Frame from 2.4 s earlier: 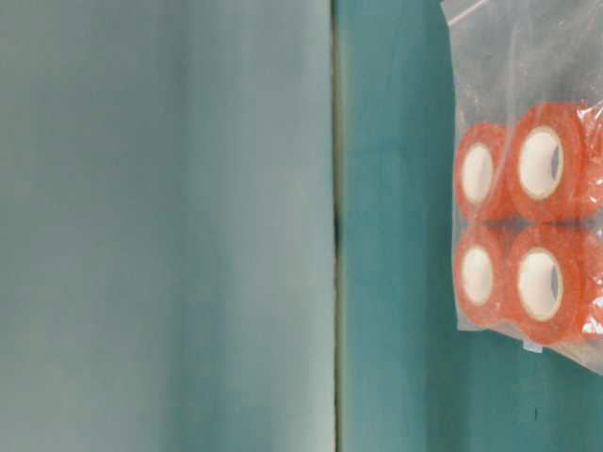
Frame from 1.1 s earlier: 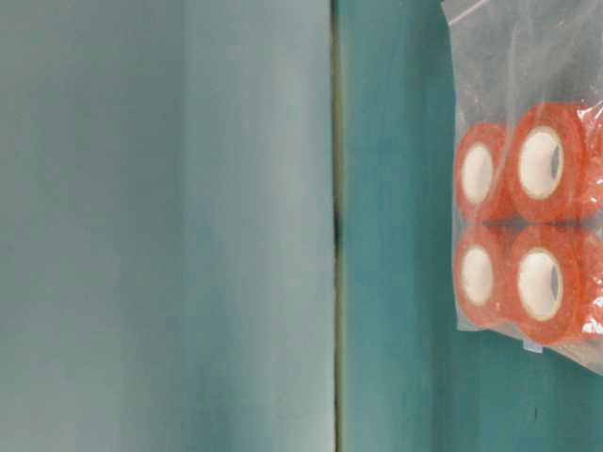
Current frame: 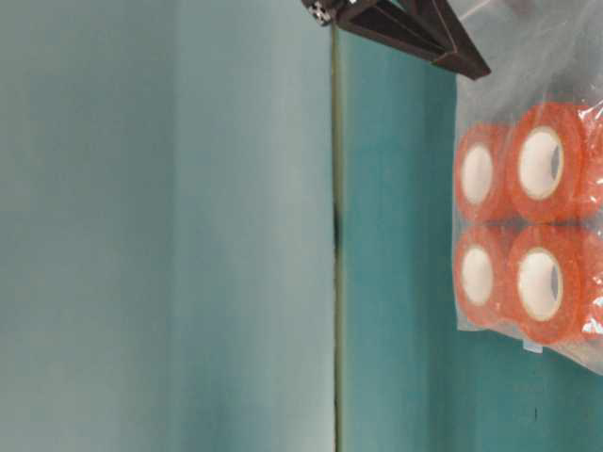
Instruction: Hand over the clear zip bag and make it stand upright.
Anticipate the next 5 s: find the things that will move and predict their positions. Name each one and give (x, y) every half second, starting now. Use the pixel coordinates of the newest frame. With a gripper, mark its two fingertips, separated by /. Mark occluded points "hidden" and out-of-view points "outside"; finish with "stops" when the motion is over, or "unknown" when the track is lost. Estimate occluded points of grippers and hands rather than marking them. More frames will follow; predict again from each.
clear zip bag with four orange tape rolls: (539, 168) (536, 169) (533, 171) (450, 152) (374, 119) (339, 125) (336, 148) (338, 163) (331, 176) (329, 183) (336, 186)
left gripper: (484, 74)/(524, 13) (490, 65)/(512, 32) (496, 55)/(499, 50) (360, 94)/(364, 88) (254, 120)/(256, 116) (227, 133)/(227, 129) (230, 156)/(230, 154) (232, 169)/(232, 167) (229, 178)/(229, 176) (231, 186)/(231, 183) (240, 188)/(240, 186)

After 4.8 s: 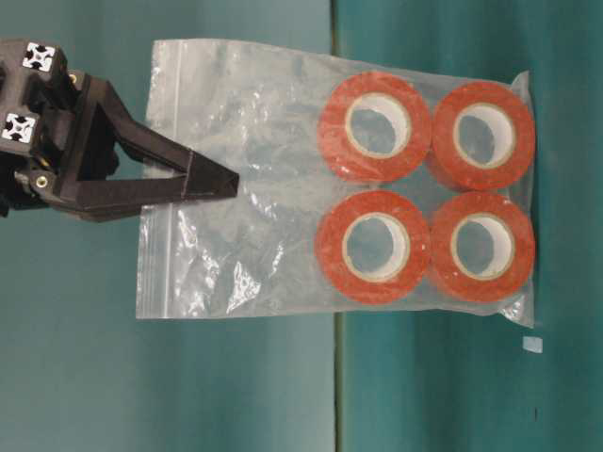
clear zip bag with four orange tape rolls: (334, 185) (340, 187) (341, 187) (341, 187) (342, 187) (344, 187) (346, 187) (349, 187) (349, 189) (349, 193) (349, 194)
left gripper: (237, 186)/(237, 184) (245, 191)/(245, 188) (248, 191)/(248, 188) (248, 191)/(248, 188) (250, 189)/(250, 187) (254, 189)/(254, 187) (260, 186)/(260, 184) (267, 182)/(267, 180) (233, 163)/(232, 168) (187, 138)/(185, 153) (137, 76)/(146, 102)
right gripper: outside outside (389, 378)/(369, 364) (475, 277)/(444, 279) (486, 220)/(461, 233) (482, 227)/(464, 236) (485, 230)/(470, 235) (489, 234)/(477, 232) (492, 235)/(482, 233) (495, 236)/(486, 235) (496, 236)/(487, 235)

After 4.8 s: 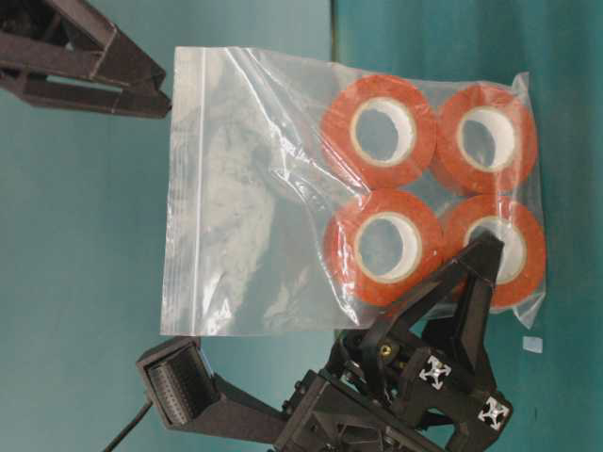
left gripper: (163, 79)/(170, 106) (91, 70)/(105, 93) (84, 52)/(100, 80) (89, 45)/(103, 74) (88, 38)/(103, 69) (89, 35)/(103, 66) (92, 34)/(106, 65) (95, 34)/(108, 64) (95, 34)/(108, 64) (96, 33)/(109, 64) (99, 31)/(112, 63)

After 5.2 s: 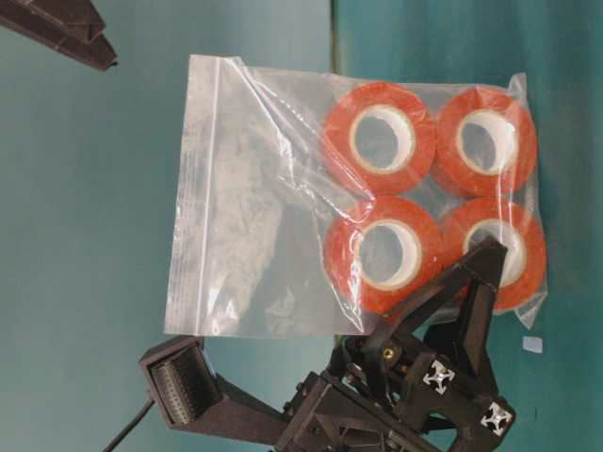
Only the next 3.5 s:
left gripper: (102, 30)/(114, 62) (111, 28)/(122, 60) (117, 25)/(127, 57) (128, 21)/(137, 55) stops

